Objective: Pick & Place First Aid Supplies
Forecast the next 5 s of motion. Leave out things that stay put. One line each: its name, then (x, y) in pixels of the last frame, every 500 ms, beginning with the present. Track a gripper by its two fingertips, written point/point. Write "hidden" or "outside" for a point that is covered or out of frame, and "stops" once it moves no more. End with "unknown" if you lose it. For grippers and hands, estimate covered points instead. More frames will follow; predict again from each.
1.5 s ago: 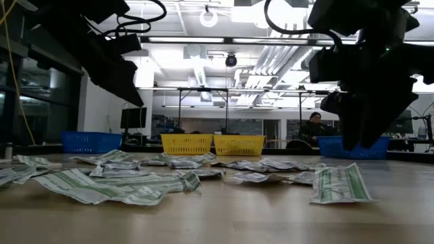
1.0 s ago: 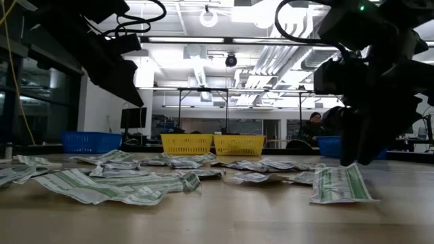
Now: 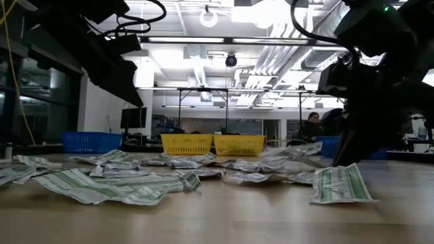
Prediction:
green and white gauze packet: (298, 153) (303, 139) (307, 124) (261, 115) (239, 123) (237, 137) (236, 148) stops
robot's left gripper: (137, 100)/(142, 103) (153, 84)/(158, 87) (159, 77)/(163, 80) stops
robot's right gripper: (352, 189)/(351, 188) (360, 167)/(360, 167) (328, 123)/(328, 123) (275, 117)/(275, 117) (250, 127)/(250, 127) (245, 130)/(244, 129) (249, 127)/(249, 123) (266, 114)/(266, 116) (309, 146)/(310, 154) (313, 157)/(315, 167) (321, 161)/(323, 172)

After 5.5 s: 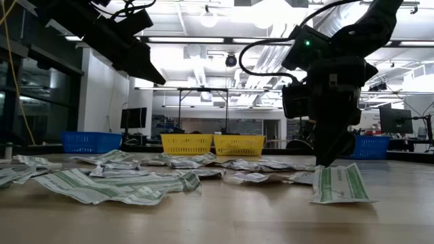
green and white gauze packet: (293, 167) (294, 166) (294, 160) (293, 154) (264, 124) (245, 101) (246, 118) (243, 134) (241, 144) stops
robot's right gripper: (323, 162)/(323, 173) (320, 171)/(321, 178) (320, 178)/(320, 178) (319, 158)/(319, 158) (282, 130)/(282, 130) (260, 105)/(260, 105) (256, 122)/(256, 122) (256, 134)/(256, 134) (256, 136)/(256, 133) (260, 110)/(262, 108) (285, 111)/(287, 116)

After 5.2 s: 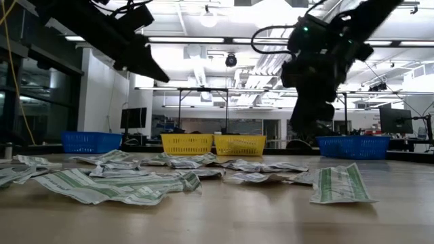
small white packet: (286, 167) (286, 167) (286, 167) (286, 167) (286, 167) (286, 167) (286, 168) (288, 167) (296, 162) (307, 152) (317, 142)
robot's right gripper: (291, 126)/(293, 131) (304, 137)/(303, 143) (299, 146)/(291, 143) (293, 153)/(284, 150) (293, 145)/(283, 143) (309, 164)/(297, 162) (315, 166)/(302, 164) (323, 186)/(309, 183) (323, 187)/(322, 186) (313, 155)/(313, 155) (333, 139)/(333, 139)

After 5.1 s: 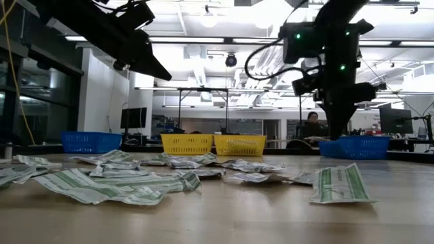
small white packet: (319, 140) (322, 138) (329, 130) (338, 120) (343, 133) hidden hidden hidden hidden hidden hidden
robot's left gripper: (166, 76)/(170, 77) (166, 76)/(170, 77) (166, 76)/(170, 77) (166, 76)/(170, 77) (166, 76)/(170, 77) (166, 77)/(169, 77) (166, 76)/(169, 77) (166, 76)/(169, 77) (167, 77)/(170, 77) (168, 80)/(168, 76) (156, 85)/(155, 79)
robot's right gripper: (335, 140)/(335, 140) (338, 139)/(338, 139) (335, 128)/(335, 128) (348, 122)/(348, 122) (357, 135)/(357, 135) (356, 136)/(357, 135) (351, 132)/(357, 132) (351, 104)/(357, 107) (375, 86)/(380, 91) (433, 79)/outside outside

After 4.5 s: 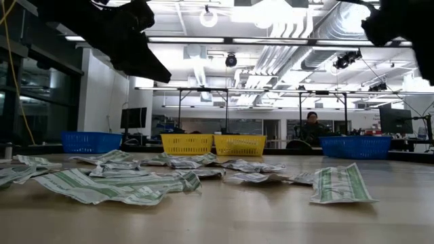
robot's left gripper: (168, 80)/(168, 76) (156, 85)/(155, 79) (156, 84)/(155, 79) (156, 84)/(155, 79) (156, 84)/(155, 79) (156, 84)/(155, 79) (156, 84)/(155, 79) (156, 84)/(155, 79) (156, 84)/(155, 79) (156, 84)/(155, 79) (162, 78)/(161, 72)
robot's right gripper: (433, 79)/outside outside outside outside outside outside outside outside outside outside (335, 101)/(335, 101)

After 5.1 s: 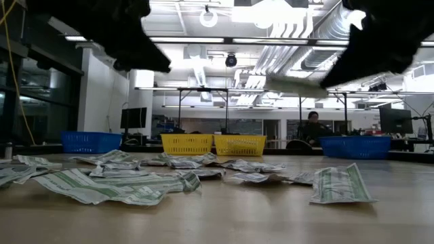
green and white gauze packet: (296, 86) (273, 94) (251, 101) (243, 110) (243, 117) (244, 123) (244, 132) (241, 142) stops
robot's left gripper: (170, 68)/(169, 61) (190, 52)/(189, 42) (182, 61)/(179, 52) (181, 67)/(179, 64) (187, 78)/(185, 74) (161, 79)/(157, 73) (156, 84)/(151, 77) stops
robot's right gripper: (320, 86)/(320, 86) (293, 63)/(293, 63) (255, 95)/(255, 95) (259, 109)/(259, 109) (254, 117)/(254, 117) (256, 120)/(256, 120) (257, 123)/(257, 123) (256, 121)/(257, 121) (260, 109)/(262, 109) (290, 100)/(292, 102) (329, 92)/(331, 96)

